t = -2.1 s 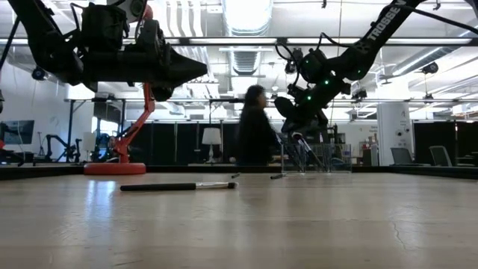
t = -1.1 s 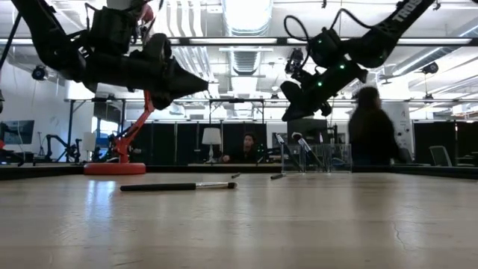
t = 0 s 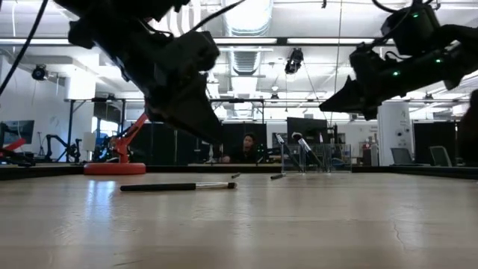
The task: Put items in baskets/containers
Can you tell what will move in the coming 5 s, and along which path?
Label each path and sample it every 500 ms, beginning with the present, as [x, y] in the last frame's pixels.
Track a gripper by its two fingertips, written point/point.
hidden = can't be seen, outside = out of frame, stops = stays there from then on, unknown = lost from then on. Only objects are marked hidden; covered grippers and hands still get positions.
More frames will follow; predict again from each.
black makeup brush with silver ferrule: [178, 186] [178, 186] [182, 177] [199, 137] [220, 110] [231, 94] [227, 95] [238, 104] [272, 124] [289, 140] [292, 149]
robot's left gripper: [214, 139]/[218, 135] [225, 178]/[232, 178] [220, 187]/[220, 188] [235, 111]/[235, 111] [237, 70]/[237, 70] [241, 63]/[241, 63] [241, 63]/[241, 63] [240, 63]/[240, 63] [218, 72]/[218, 70] [213, 70]/[213, 68] [213, 72]/[213, 71]
robot's right gripper: [319, 109]/[319, 109] [324, 110]/[324, 110] [326, 109]/[326, 109] [328, 118]/[328, 118] [293, 100]/[294, 101] [252, 85]/[256, 93] [222, 83]/[226, 90] [225, 85]/[225, 86] [265, 105]/[265, 105] [283, 119]/[284, 119] [285, 136]/[287, 136]

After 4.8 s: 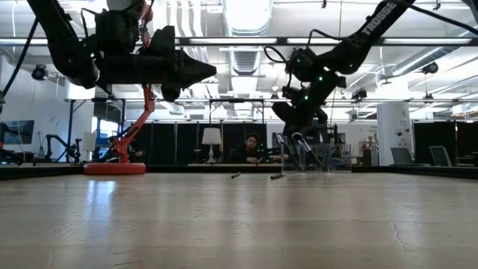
black-handled makeup brush: [278, 176] [278, 176] [278, 176] [278, 176] [279, 176] [281, 176] [289, 175] [308, 161] [320, 129] [331, 107] [333, 129]
robot's left gripper: [213, 71]/[213, 70] [213, 73]/[213, 72] [213, 76]/[213, 75] [213, 83]/[214, 82] [213, 84]/[213, 83] [212, 86]/[213, 85] [212, 86]/[213, 85] [205, 92]/[205, 91] [204, 89]/[204, 88] stops
robot's right gripper: [284, 135]/[285, 135] [285, 136]/[288, 136] [290, 123]/[290, 123] [296, 127]/[296, 127] [280, 155]/[288, 158] [273, 176]/[283, 178] [278, 181]/[280, 181] [278, 145]/[278, 145] [290, 95]/[290, 95] [325, 91]/[325, 91] [323, 119]/[323, 119]

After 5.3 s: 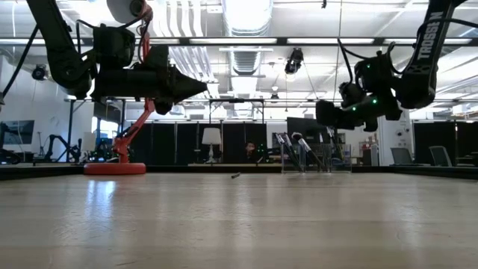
black-handled makeup brush: [335, 142] [334, 149] [332, 152] stops
slim black makeup brush: hidden hidden hidden hidden hidden hidden hidden [417, 152] [368, 115] [286, 53] [241, 32]
robot's left gripper: [204, 87]/[204, 86] [204, 87]/[204, 86] [204, 87]/[204, 86] [204, 87]/[204, 86] [204, 89]/[204, 88] [204, 92]/[204, 91] [204, 93]/[204, 92] [202, 94]/[202, 93] [204, 76]/[204, 76] [226, 52]/[225, 44] [233, 53]/[233, 43]
robot's right gripper: [325, 126]/[325, 126] [326, 131]/[330, 132] [326, 124]/[328, 124] [351, 125]/[351, 125] [424, 143]/[424, 143] outside outside [461, 177]/[461, 177] [353, 118]/[354, 118] [277, 58]/[277, 59] [237, 31]/[237, 31]

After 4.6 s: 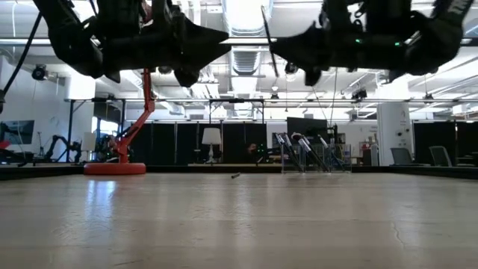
slim black makeup brush: [270, 41] [234, 29] [233, 27] [234, 41] [234, 50] [241, 59] [275, 87] [309, 114] [336, 137] [333, 142] [331, 148]
robot's left gripper: [227, 49]/[226, 40] [234, 53]/[234, 43] [234, 49]/[234, 44] [234, 66]/[234, 66] [233, 72]/[233, 72] [231, 77]/[232, 77] [222, 83]/[223, 80] [221, 86]/[222, 84] [220, 89]/[221, 86] stops
robot's right gripper: [270, 47]/[270, 48] [233, 30]/[233, 30] [233, 26]/[233, 26] [237, 50]/[238, 54] [234, 33]/[237, 45] [226, 32]/[226, 33] [258, 55]/[259, 55] [314, 101]/[314, 101] [320, 129]/[320, 129] [316, 107]/[316, 107] [315, 133]/[315, 133]

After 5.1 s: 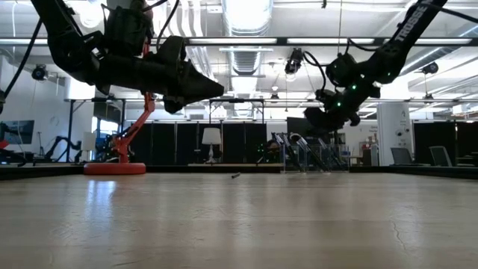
thin fine-tipped makeup brush: [236, 176] [236, 176] [236, 176] [236, 176] [236, 176] [237, 176] [239, 176] [240, 175] [240, 174] [242, 170] [244, 152]
robot's left gripper: [219, 91]/[220, 89] [219, 91]/[220, 89] [217, 95]/[218, 93] [215, 101]/[216, 99] [214, 115]/[216, 113] [225, 158]/[234, 155] [219, 169]/[229, 167] [218, 176]/[226, 176] [208, 191]/[208, 191] [216, 174]/[216, 174] [221, 160]/[221, 160]
robot's right gripper: [315, 136]/[315, 136] [318, 130]/[321, 130] [291, 127]/[291, 127] [291, 143]/[291, 143] [288, 129]/[288, 129] [295, 119]/[295, 119] [306, 110]/[306, 110] [308, 111]/[308, 111] [309, 115]/[309, 115] [311, 118]/[314, 121] [285, 130]/[292, 138]

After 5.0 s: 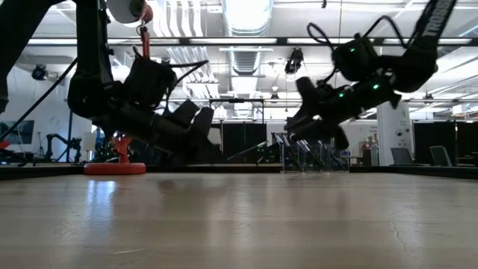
thin fine-tipped makeup brush: [244, 152] [247, 141] [254, 136] [269, 129] [283, 122] [305, 131] [327, 141] [336, 147] [336, 150] stops
robot's left gripper: [221, 160]/[221, 160] [226, 148]/[226, 148] [228, 146]/[228, 146] [226, 150]/[226, 149] [225, 146]/[225, 145] [226, 144]/[226, 144] [226, 145]/[226, 145] [226, 146]/[226, 146] [226, 146]/[226, 146] [226, 146]/[226, 146] [227, 140]/[227, 140]
robot's right gripper: [285, 130]/[292, 138] [259, 133]/[265, 144] [244, 129]/[247, 135] [245, 128]/[245, 128] [277, 114]/[277, 114] [329, 104]/[329, 104] [328, 133]/[329, 133] [327, 136]/[329, 136] [329, 138]/[333, 138] [335, 119]/[335, 119] [380, 112]/[380, 112]

